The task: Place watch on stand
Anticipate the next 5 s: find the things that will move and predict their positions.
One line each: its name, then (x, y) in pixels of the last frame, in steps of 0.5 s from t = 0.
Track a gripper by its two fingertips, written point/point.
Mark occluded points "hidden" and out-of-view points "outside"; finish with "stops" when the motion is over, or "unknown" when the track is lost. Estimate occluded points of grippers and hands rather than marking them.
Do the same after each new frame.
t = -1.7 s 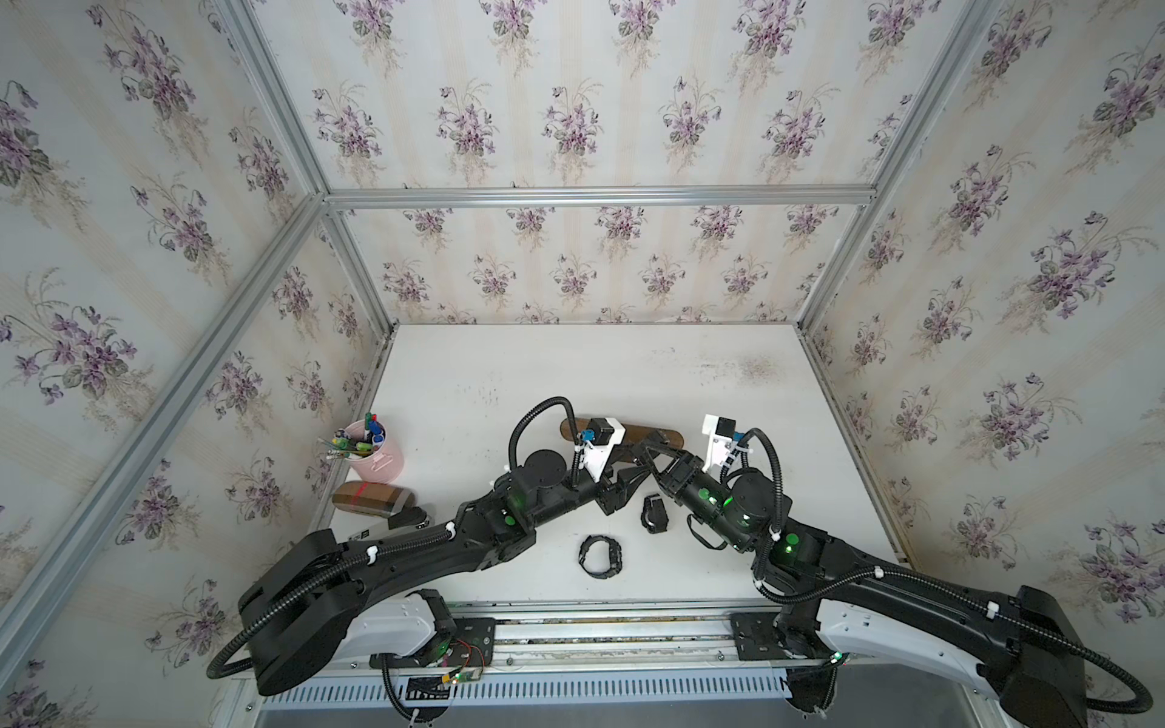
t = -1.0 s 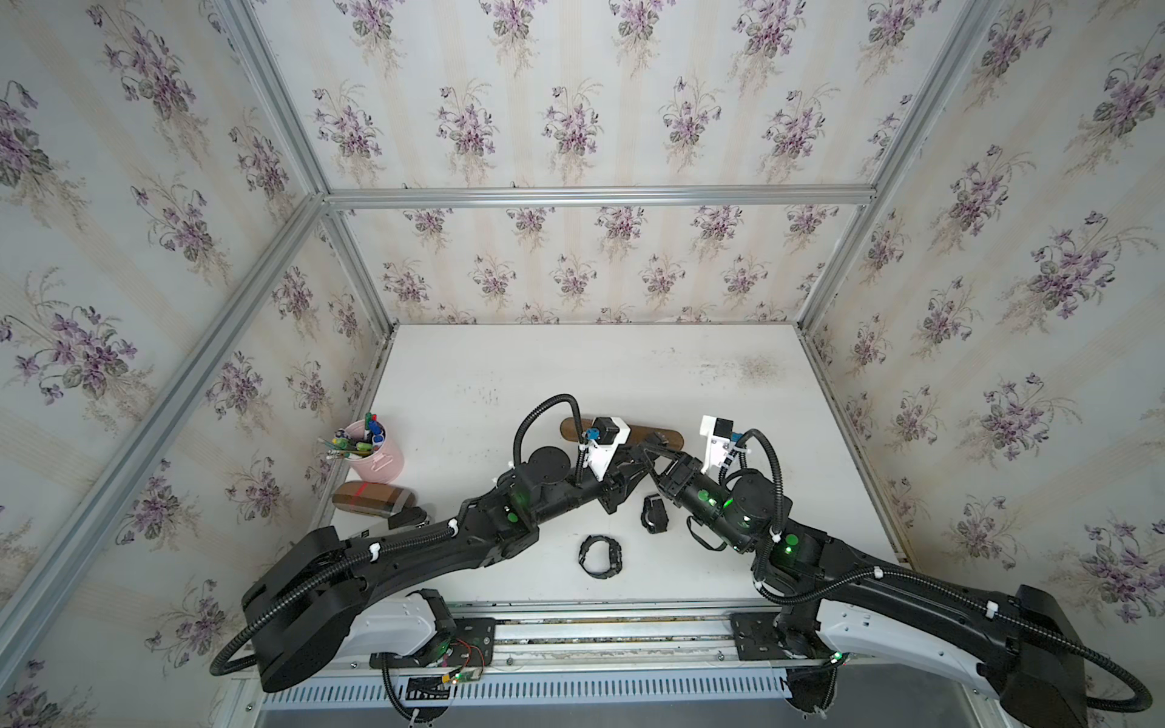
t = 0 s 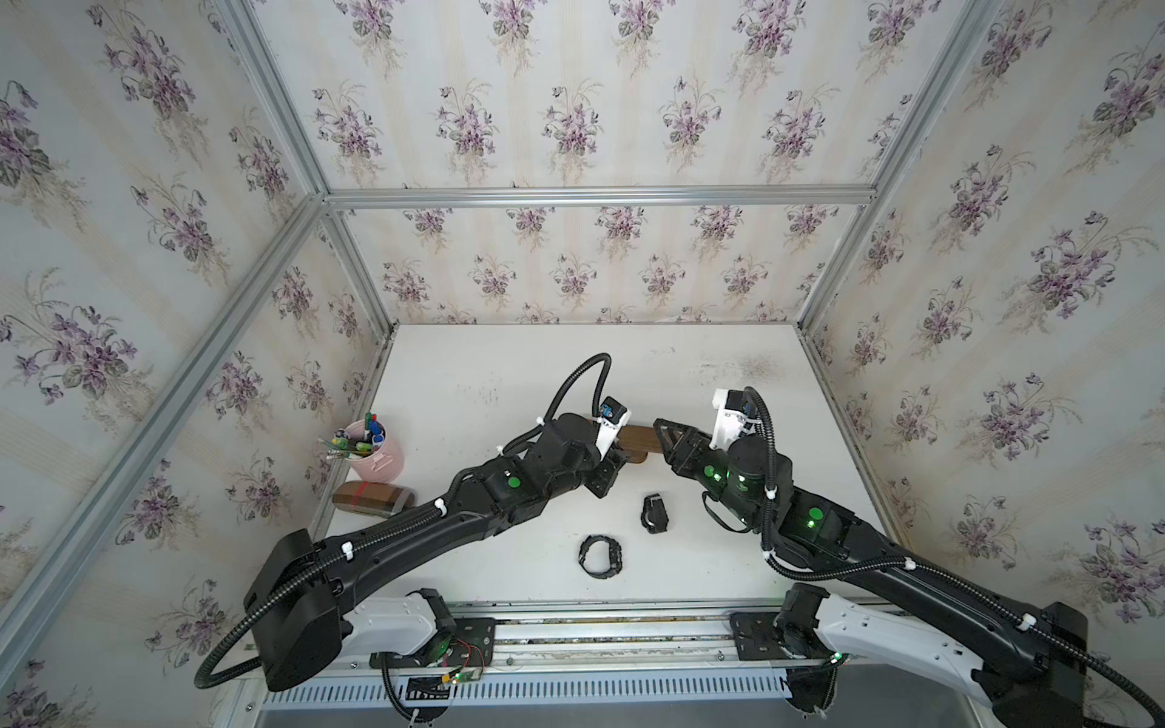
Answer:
black round-dial watch: (613, 457) (562, 430) (557, 416) (562, 421) (563, 424) (565, 425) (568, 426) stops
robot's left gripper: (613, 442)/(628, 454) (546, 427)/(562, 434) (541, 413)/(557, 418) (555, 418)/(570, 423) (555, 424)/(570, 430) (556, 427)/(571, 432) (559, 427)/(574, 432) (563, 427)/(579, 433) (563, 427)/(581, 434) (568, 425)/(588, 433) (569, 422)/(589, 429)
robot's right gripper: (657, 422)/(669, 426) (681, 427)/(701, 434) (669, 437)/(697, 443) (662, 443)/(689, 447) (660, 444)/(687, 448) (657, 445)/(685, 450) (661, 431)/(689, 438) (661, 441)/(686, 446) stops

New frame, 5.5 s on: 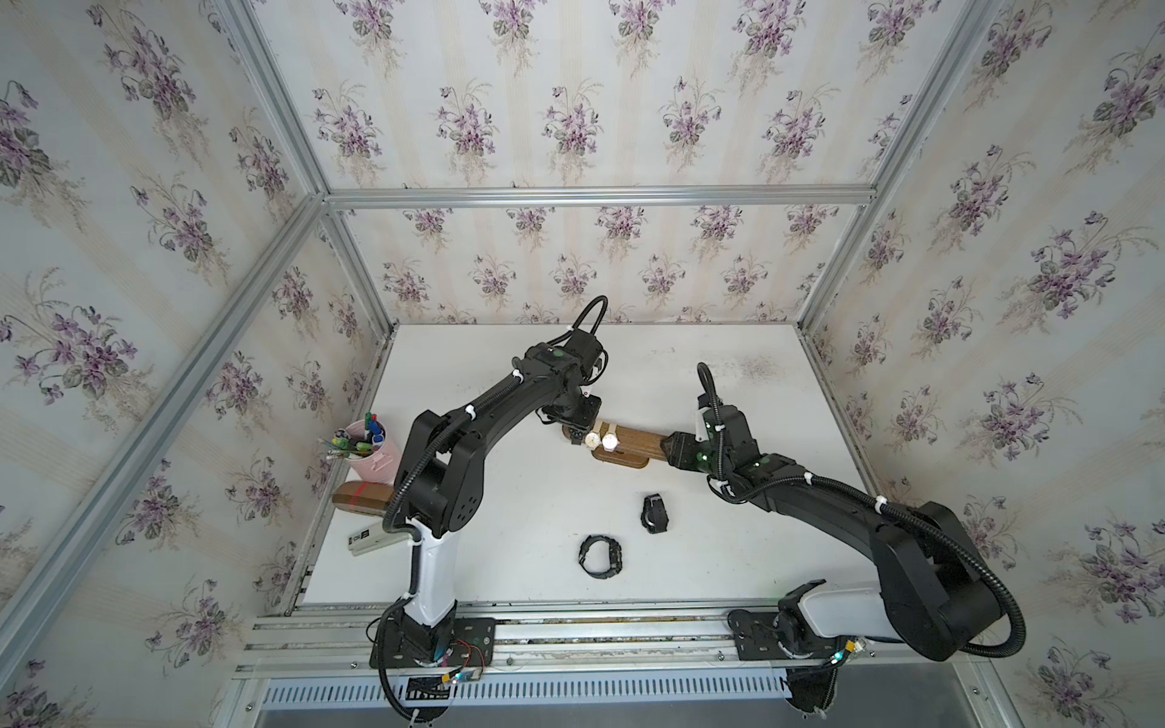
robot's left gripper: (572, 421)/(590, 427) (570, 421)/(589, 428) (562, 416)/(586, 424) (572, 417)/(590, 422) (575, 417)/(593, 422) (521, 428)/(553, 431) (508, 488)/(540, 489) (526, 500)/(558, 504) stops
robot's right gripper: (662, 444)/(682, 447) (660, 438)/(683, 441) (659, 428)/(684, 431) (662, 436)/(687, 438) (662, 435)/(687, 438) (649, 461)/(678, 457) (641, 501)/(668, 495) (654, 506)/(665, 503) (661, 504)/(676, 500) (665, 501)/(674, 498) (666, 487)/(675, 485)

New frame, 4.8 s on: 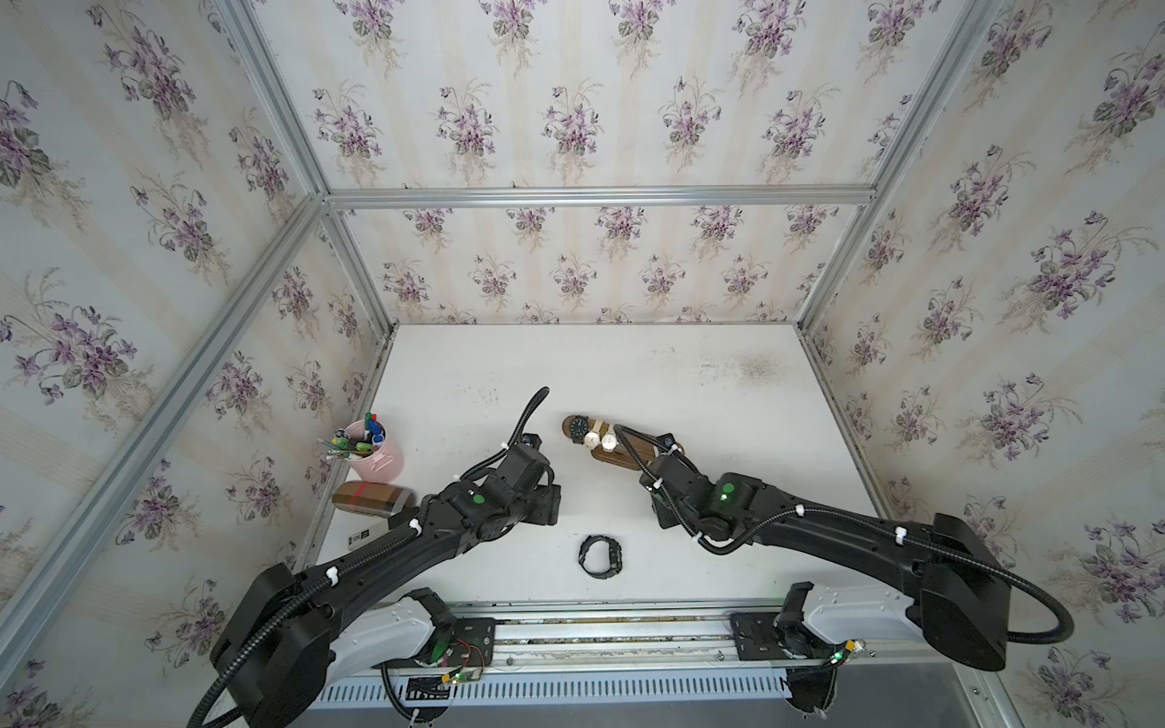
chunky black watch: (659, 508) (644, 490) (630, 492) (629, 492) (624, 487) (620, 480) (620, 477) (623, 483) (623, 484) (621, 484) (617, 491)
robot's left gripper: (524, 495)/(558, 500) (570, 483)/(601, 497) (606, 478)/(628, 489) (619, 483)/(622, 484) (621, 482)/(623, 483) (603, 470)/(605, 470) (611, 470)/(613, 471) (617, 475)/(619, 476) (619, 478)/(621, 479) (592, 469)/(614, 490) (605, 462)/(621, 490)
robot's right gripper: (665, 494)/(675, 491) (644, 483)/(653, 480) (629, 483)/(637, 479) (629, 484)/(636, 480) (632, 485)/(639, 480) (629, 495)/(643, 481) (624, 494)/(632, 481) (625, 497)/(633, 483) (620, 499)/(621, 497) (608, 494)/(608, 492) (606, 505)/(607, 503)

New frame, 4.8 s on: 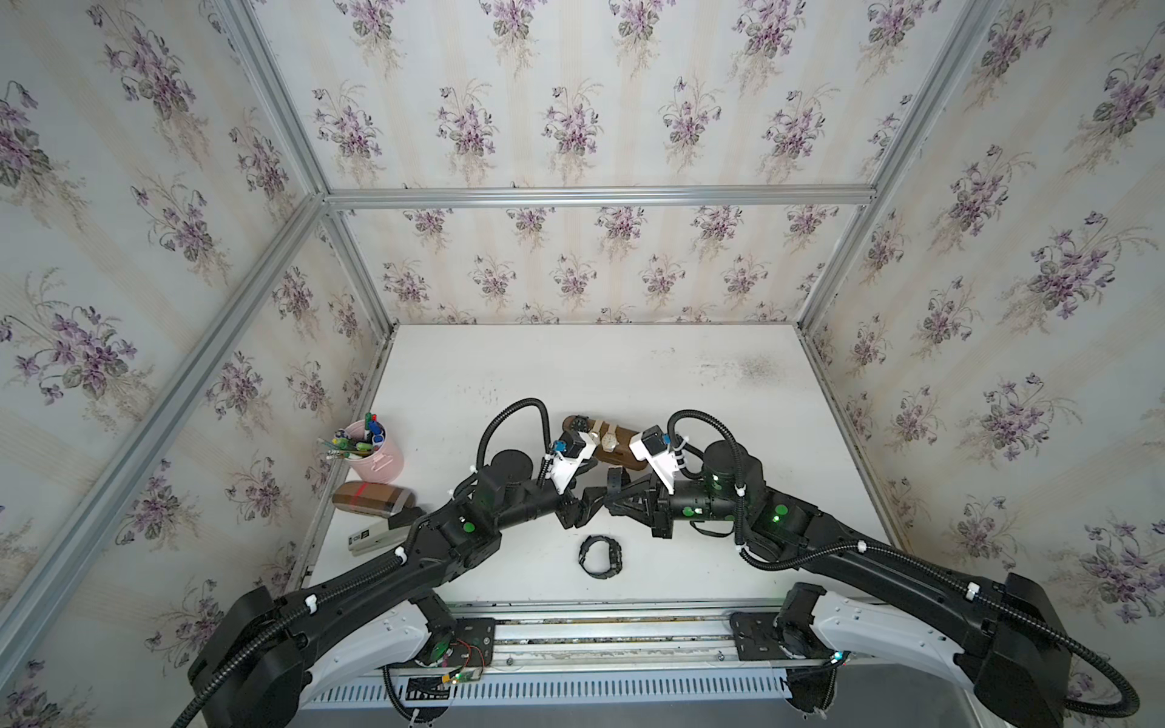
chunky black watch: (617, 490) (617, 493) (629, 485) (655, 470) (639, 430) (646, 417) (644, 414) (648, 415) (650, 418) (654, 412) (668, 418)
robot's left gripper: (599, 464)/(617, 490) (617, 470)/(627, 495) (637, 473)/(638, 476) (661, 461)/(662, 462) (633, 427)/(634, 427) (641, 419)/(641, 418) (643, 417)/(643, 416) (647, 421)/(647, 421) (651, 427)/(651, 426) (641, 436)/(649, 425) (599, 431)/(619, 424)
robot's right gripper: (606, 502)/(606, 500) (607, 509)/(607, 507) (617, 500)/(617, 499) (643, 474)/(649, 467) (673, 464)/(694, 446) (654, 454)/(679, 436) (640, 443)/(662, 423) (649, 439)/(671, 419) (648, 437)/(665, 419) (651, 425)/(668, 413) (663, 426)/(681, 422)

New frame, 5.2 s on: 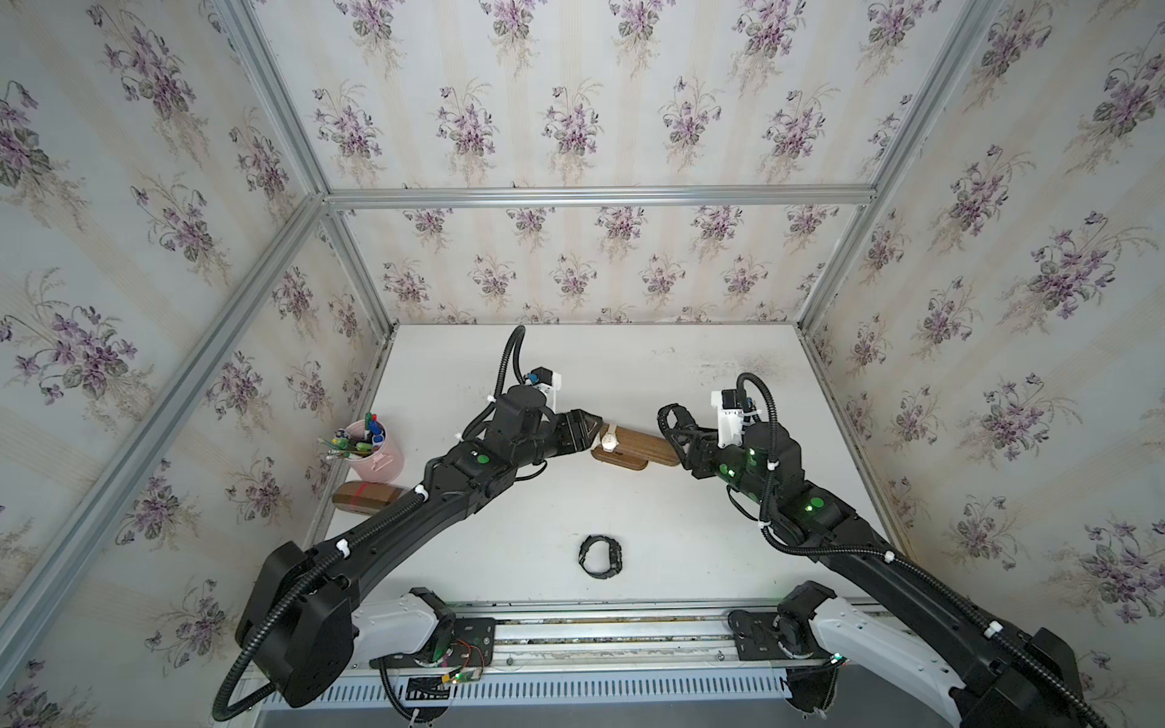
black round-dial watch: hidden hidden (575, 428) (577, 430) (579, 433) (582, 442) stops
chunky black watch: (675, 424) (688, 431) (699, 442) (694, 449) (688, 455) (683, 448) (669, 442) (660, 440) (652, 441) (641, 442) (642, 444)
robot's left gripper: (578, 425)/(601, 420) (543, 414)/(569, 410) (554, 410)/(580, 407) (566, 407)/(591, 406) (572, 417)/(594, 418) (576, 427)/(597, 429) (580, 431)/(601, 433) (562, 425)/(587, 426) (551, 439)/(576, 439) stops
robot's right gripper: (669, 432)/(687, 431) (679, 432)/(698, 435) (690, 445)/(711, 449) (690, 461)/(711, 466) (678, 456)/(698, 461) (672, 449)/(693, 454) (655, 445)/(677, 447) (651, 442)/(673, 444) (640, 445)/(661, 444) stops

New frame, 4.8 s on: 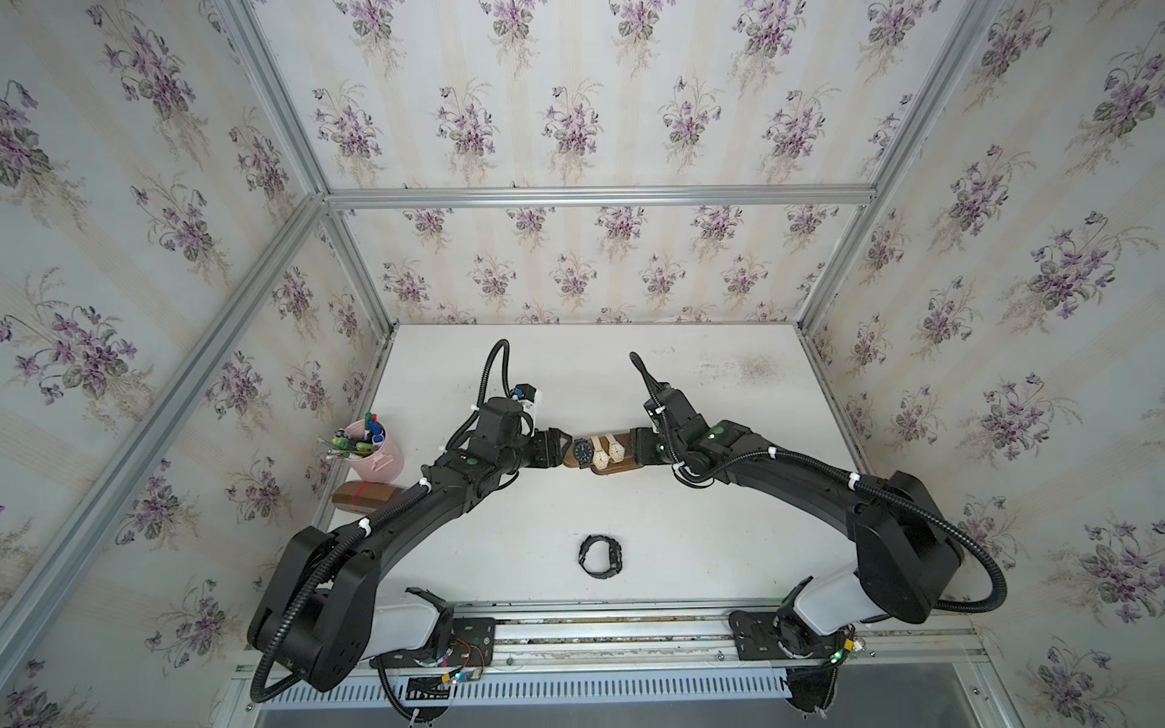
slim black watch: (601, 555) (601, 555) (601, 555) (601, 555) (601, 556) (599, 551) (613, 525) (620, 509) (621, 506) (624, 506) (650, 475)
robot's left gripper: (545, 439)/(570, 440) (535, 444)/(562, 445) (521, 498)/(549, 497) (555, 546)/(582, 555) (578, 546)/(593, 551) (584, 547)/(585, 548) (600, 519)/(602, 519) (609, 498)/(612, 499) (609, 499)/(612, 499) (610, 499)/(613, 500) (578, 482)/(606, 490)
robot's right gripper: (630, 445)/(657, 444) (631, 451)/(660, 448) (611, 532)/(635, 520) (623, 542)/(649, 531) (628, 532)/(654, 523) (629, 531)/(656, 523) (628, 517)/(651, 509) (624, 505)/(642, 500) (619, 503)/(640, 497) (621, 504)/(638, 500) (655, 463)/(672, 464)

